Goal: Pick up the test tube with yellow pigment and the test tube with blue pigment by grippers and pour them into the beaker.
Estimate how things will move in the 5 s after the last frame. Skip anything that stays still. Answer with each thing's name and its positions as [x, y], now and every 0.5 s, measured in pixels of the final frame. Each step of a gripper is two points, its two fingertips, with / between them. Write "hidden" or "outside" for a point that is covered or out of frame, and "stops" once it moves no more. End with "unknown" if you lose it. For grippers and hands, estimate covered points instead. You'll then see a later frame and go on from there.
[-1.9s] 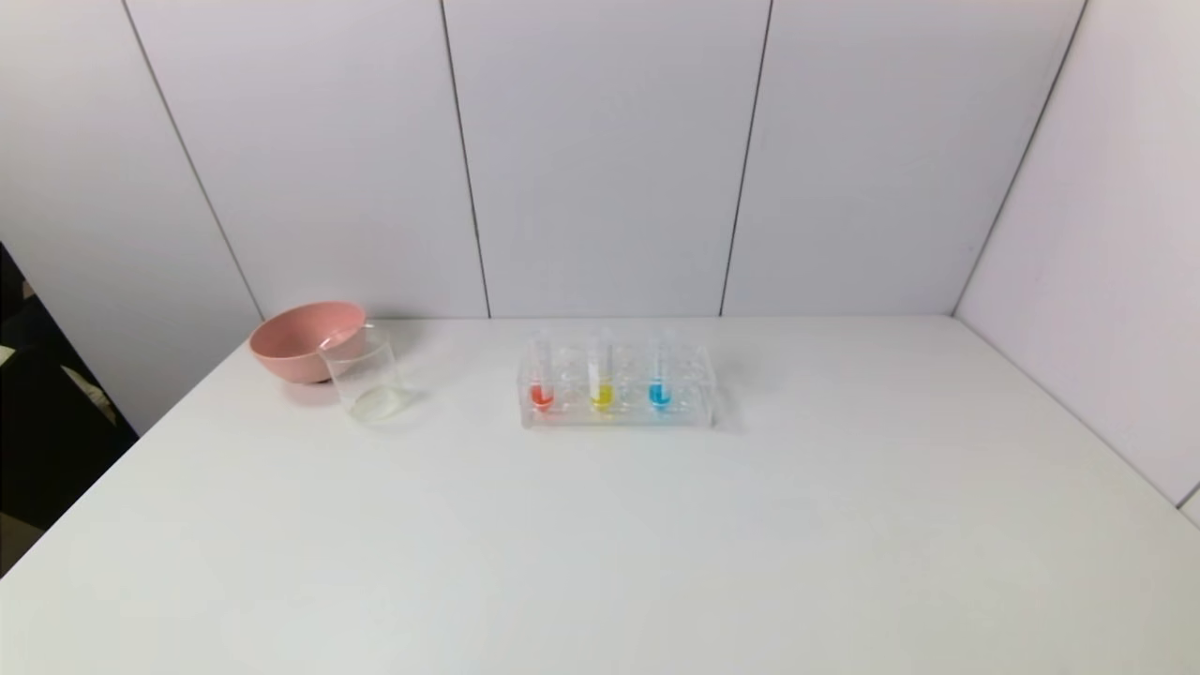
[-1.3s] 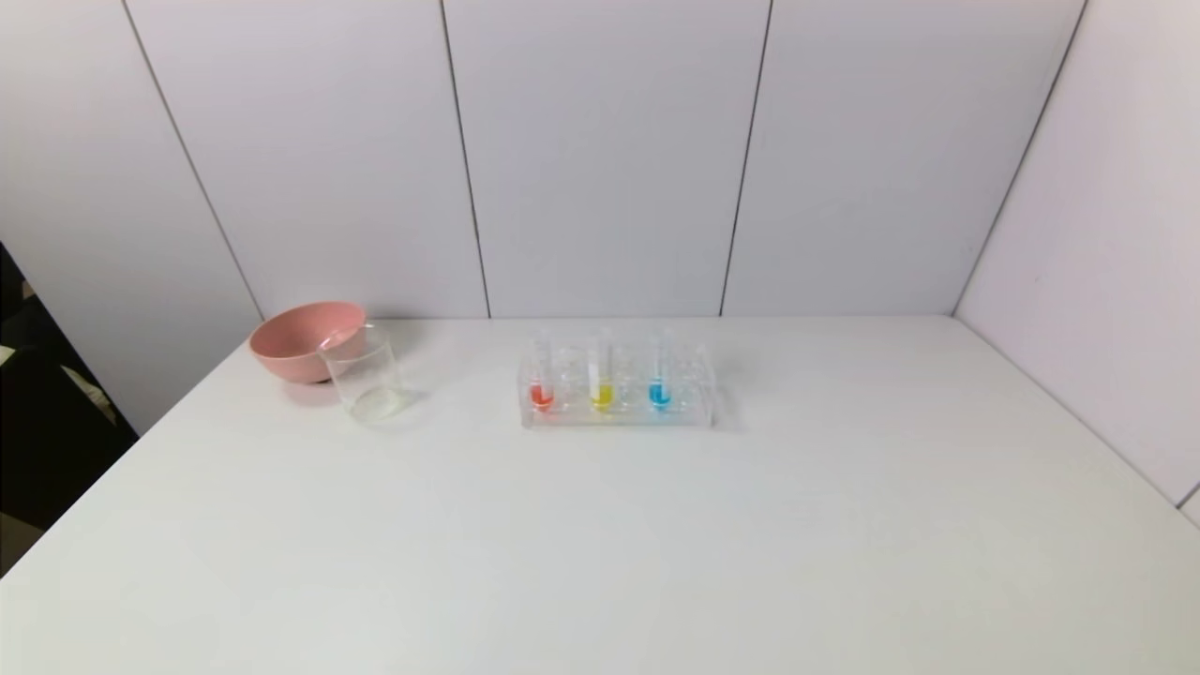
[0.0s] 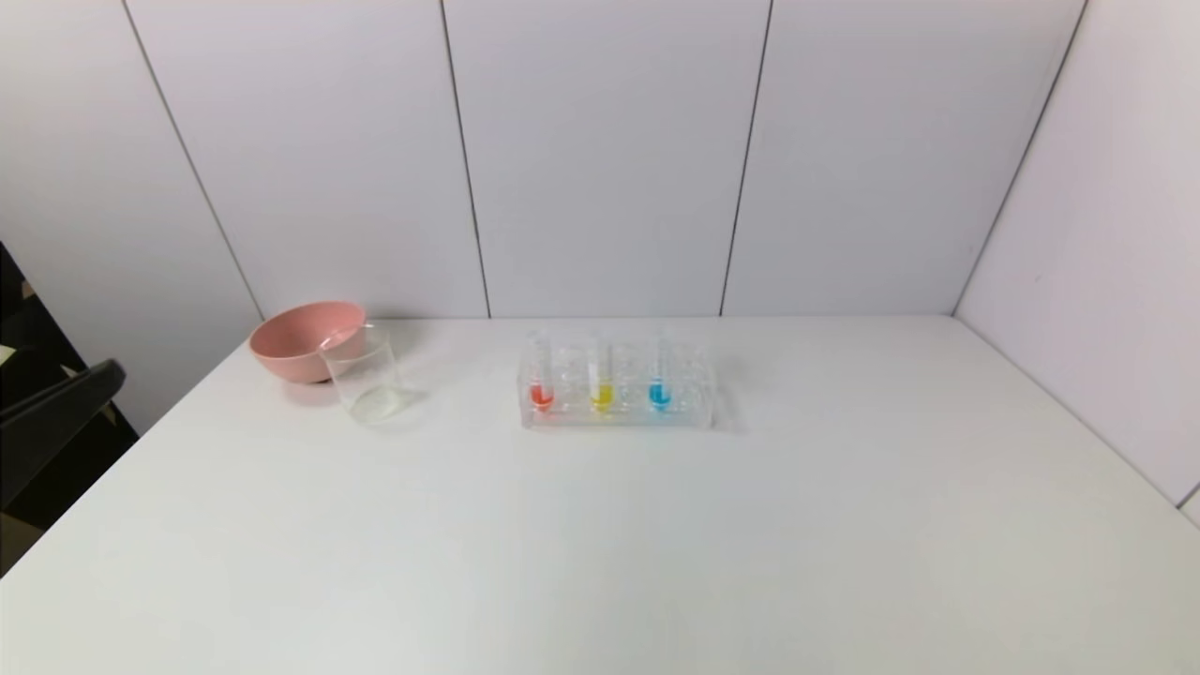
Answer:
robot's left gripper: outside/[96, 401] [224, 235]/[319, 241] [391, 257]/[478, 265] [477, 303]/[570, 312] [516, 341]/[606, 351] [535, 354]/[619, 360] [544, 349]/[623, 352] [549, 343]/[625, 345] stops

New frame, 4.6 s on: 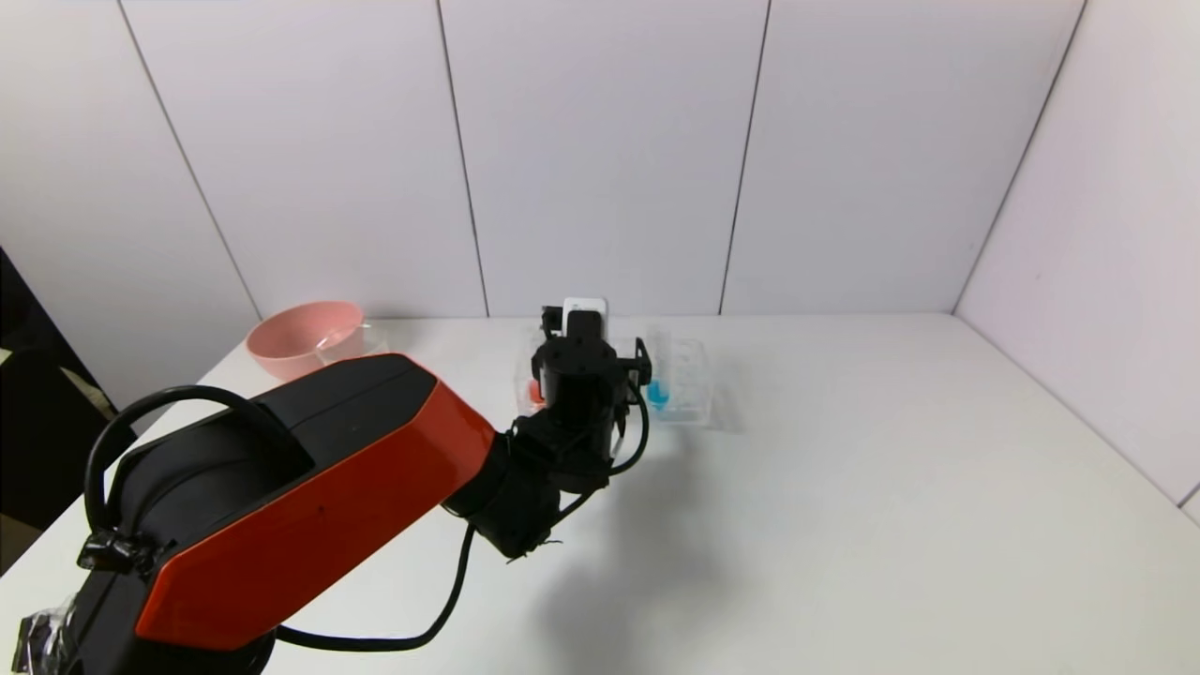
robot's left gripper: [547, 337]/[622, 338] [553, 335]/[627, 336] [556, 339]/[625, 340] [560, 340]/[620, 341] [583, 341]/[602, 341] [583, 341]/[603, 341] [584, 330]/[605, 331] [590, 310]/[612, 310] [588, 289]/[611, 289] [577, 256]/[601, 255] [501, 208]/[527, 206]

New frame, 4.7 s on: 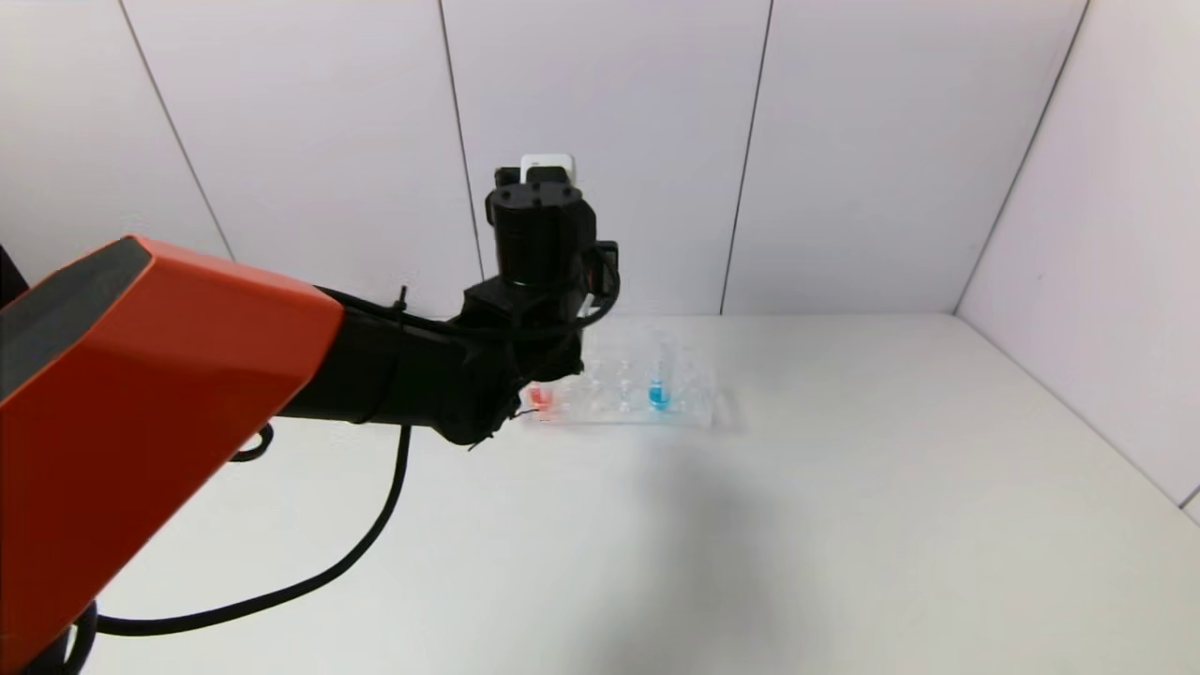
test tube with yellow pigment: hidden [463, 234] [364, 231] [281, 238] [225, 251] [215, 257] [222, 258] [236, 258] [255, 255] [264, 256] [263, 275]
robot's left gripper: [561, 241]/[586, 240] [469, 204]/[495, 202] [357, 205]/[384, 203] [280, 213]/[307, 210] [213, 225]/[242, 222] [205, 233]/[234, 229] [224, 235]/[250, 232] [240, 238]/[264, 236] [266, 227]/[287, 230] [296, 237]/[312, 245] [297, 256]/[308, 268]

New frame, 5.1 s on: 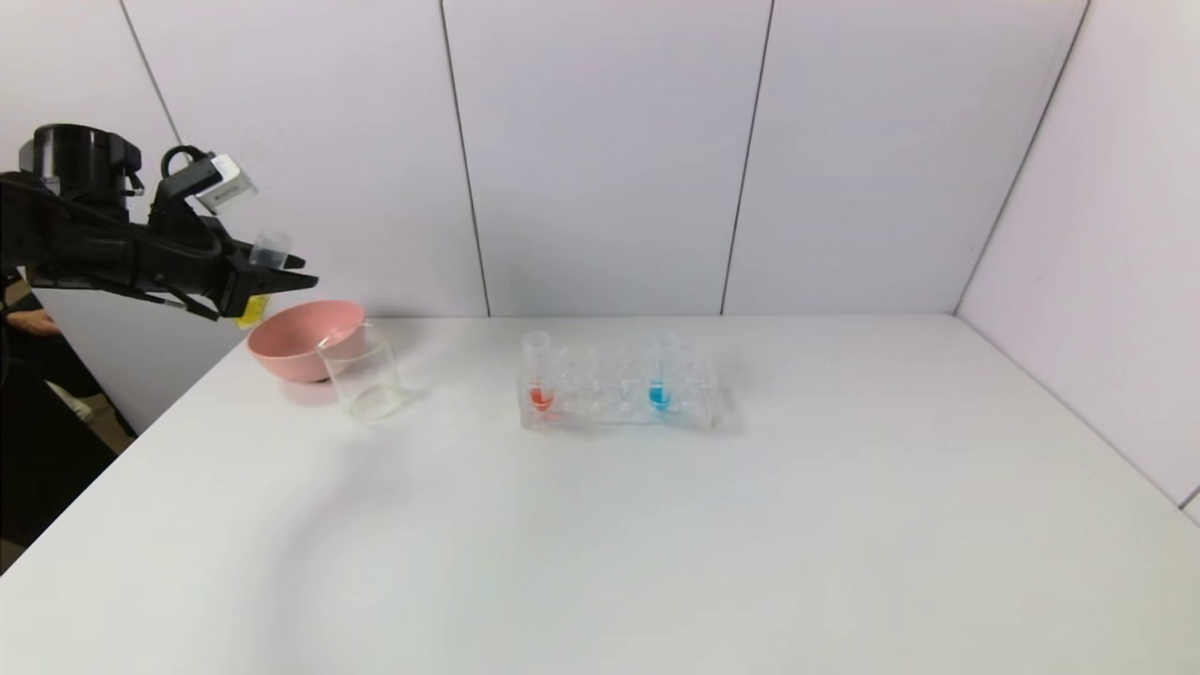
test tube with yellow pigment: [263, 277] [255, 295] [256, 322] [258, 322] [259, 309] [261, 298] [265, 293] [271, 294] [266, 304] [257, 315] [251, 311]
robot's left gripper: [297, 261]/[308, 273] [288, 275]/[295, 290] [293, 316]/[296, 333] [295, 322]/[297, 340] [295, 306]/[298, 325] [296, 292]/[300, 311] [304, 281]/[309, 300] [311, 281]/[315, 300] [309, 294]/[313, 313] [304, 311]/[306, 330] [297, 305]/[298, 325]

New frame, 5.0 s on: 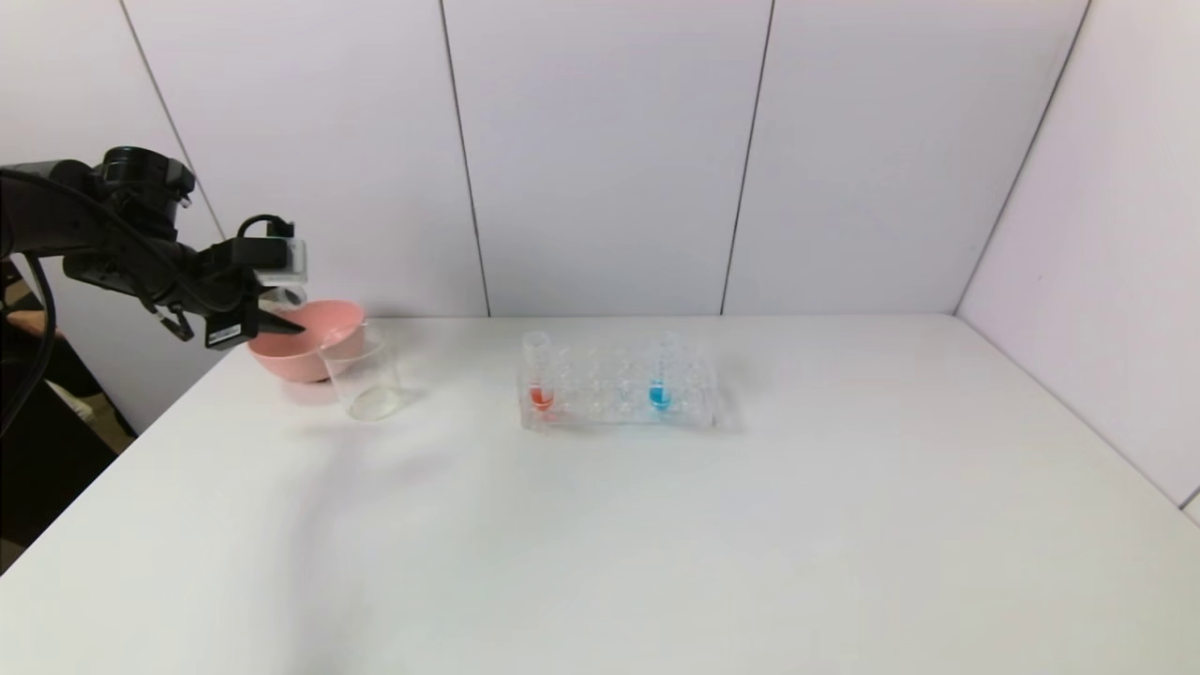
test tube with yellow pigment: [251, 311] [258, 312] [265, 313] [266, 313] [266, 313] [262, 314] [259, 315] [259, 319] [256, 329] stops
robot's left gripper: [297, 305]/[298, 325] [304, 305]/[305, 325] [310, 307]/[311, 327] [313, 307]/[313, 328] [309, 307]/[309, 327] [306, 306]/[305, 327] [303, 305]/[301, 326] [306, 306]/[304, 327] [301, 327]/[299, 347] [300, 333]/[297, 353] [295, 334]/[292, 354]

